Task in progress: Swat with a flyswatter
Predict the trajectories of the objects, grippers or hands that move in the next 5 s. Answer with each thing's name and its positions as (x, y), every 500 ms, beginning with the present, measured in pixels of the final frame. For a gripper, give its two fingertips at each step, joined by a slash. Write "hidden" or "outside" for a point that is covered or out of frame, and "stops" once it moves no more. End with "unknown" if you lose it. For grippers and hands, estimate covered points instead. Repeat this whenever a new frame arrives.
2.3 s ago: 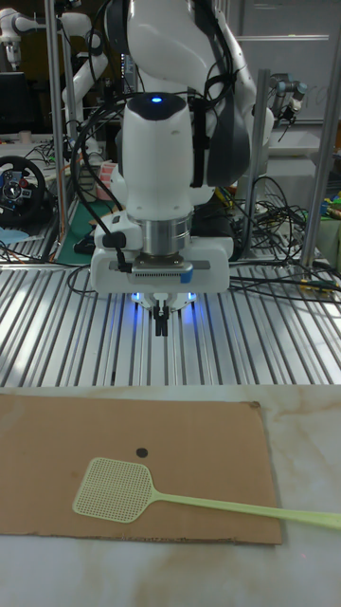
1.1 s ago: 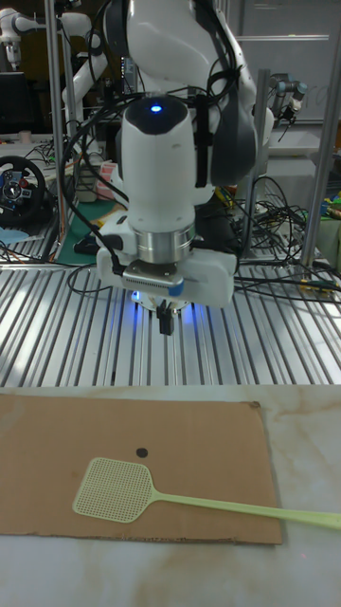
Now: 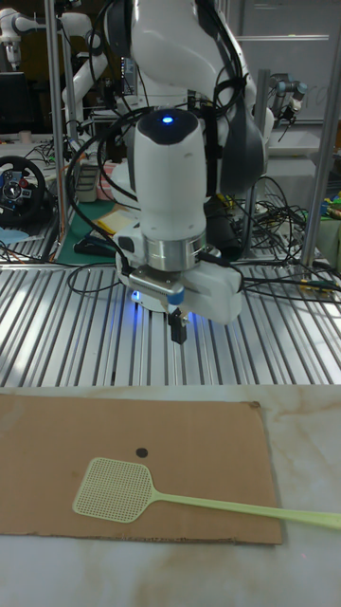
robot gripper: (175, 340)/(181, 343) (177, 341)/(182, 344) (178, 341)/(183, 344) (180, 341)/(184, 344) (193, 353)/(196, 355) (205, 364)/(208, 367) (216, 375)/(219, 378) (225, 385)/(228, 388) (238, 403)/(240, 406) (251, 421)/(253, 425) (255, 431)/(256, 435)

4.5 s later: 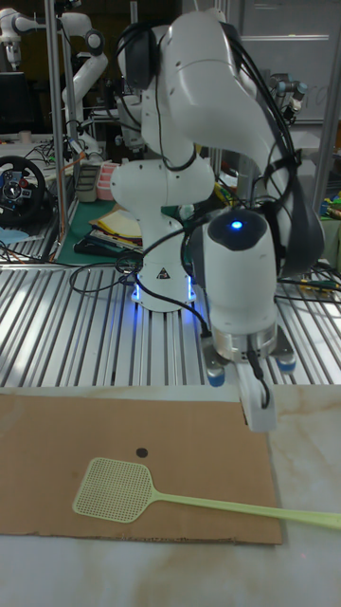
robot gripper: (251, 421)/(253, 425) (255, 431)/(256, 435) (257, 439)/(259, 443) (258, 442)/(259, 446) (258, 443)/(260, 447) (258, 443)/(260, 447) (263, 449)/(265, 453) (271, 459)/(273, 463) (280, 472)/(282, 476) (290, 485)/(291, 489) (297, 495)/(298, 500)

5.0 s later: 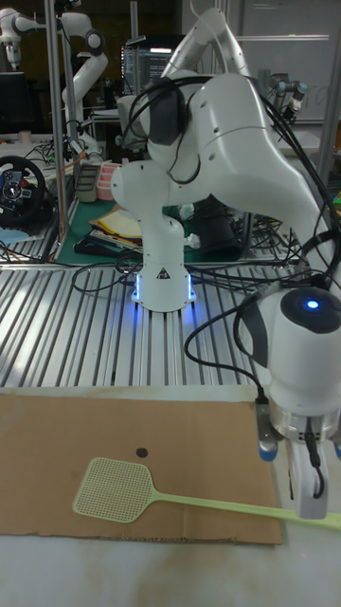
robot gripper: (297, 495)/(298, 500) (295, 500)/(296, 505) (294, 505)/(295, 509) (293, 507)/(294, 514) (291, 498)/(295, 522) (290, 491)/(297, 529) (290, 486)/(298, 535) (291, 487)/(301, 542) (293, 493)/(303, 550) (291, 496)/(301, 553) (290, 499)/(299, 557)

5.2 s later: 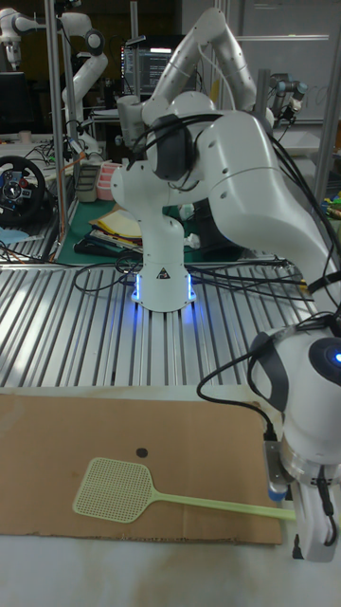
light green flyswatter: (207, 502) (207, 502) (207, 502) (206, 507) (204, 514) (202, 513) (204, 497) (206, 477) (208, 469) (209, 461) (210, 455)
robot gripper: (289, 500)/(298, 558) (289, 502)/(298, 555) (290, 505)/(297, 551) (291, 512)/(296, 544) (292, 522)/(294, 536) (291, 522)/(293, 532) (292, 506)/(293, 516) (293, 487)/(295, 497) (294, 478)/(296, 487) (295, 468)/(297, 477) (295, 462)/(297, 472)

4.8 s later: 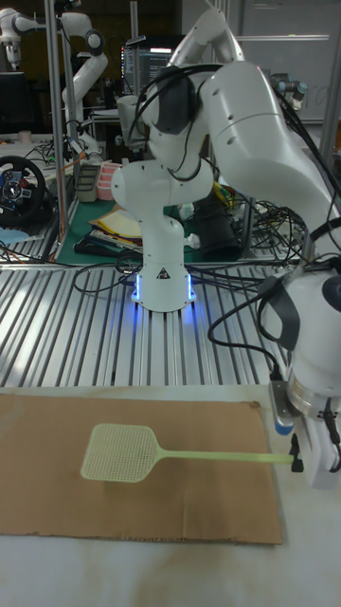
light green flyswatter: (210, 455) (210, 455) (210, 461) (212, 461) (218, 456) (224, 450) (229, 448) (230, 450) (232, 451) (229, 449) (223, 444)
robot gripper: (295, 462)/(297, 472) (295, 462)/(297, 472) (296, 463)/(298, 472) (297, 461)/(301, 470) (302, 456)/(305, 465) (306, 451)/(309, 460) (309, 449)/(312, 458) (311, 450)/(313, 459) (312, 452)/(314, 461) (309, 446)/(311, 455) (302, 436)/(306, 445)

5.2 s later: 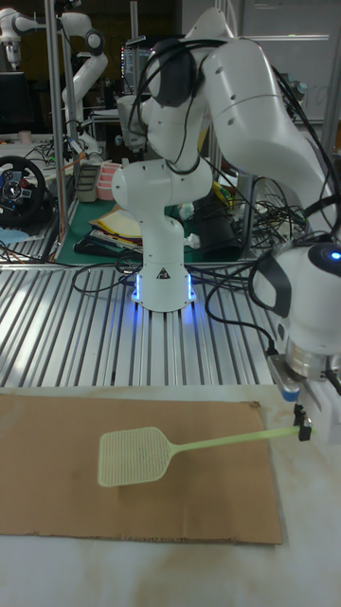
light green flyswatter: (220, 442) (219, 444) (218, 447) (217, 449) (216, 452) (215, 454) stops
robot gripper: (300, 432)/(304, 441) (296, 426)/(305, 441) (292, 421)/(305, 441) (288, 415)/(305, 442) (284, 409)/(306, 442) (280, 403)/(306, 443) (276, 401)/(307, 442) (271, 401)/(308, 439) (263, 402)/(306, 435) (256, 402)/(304, 431) (242, 405)/(295, 428)

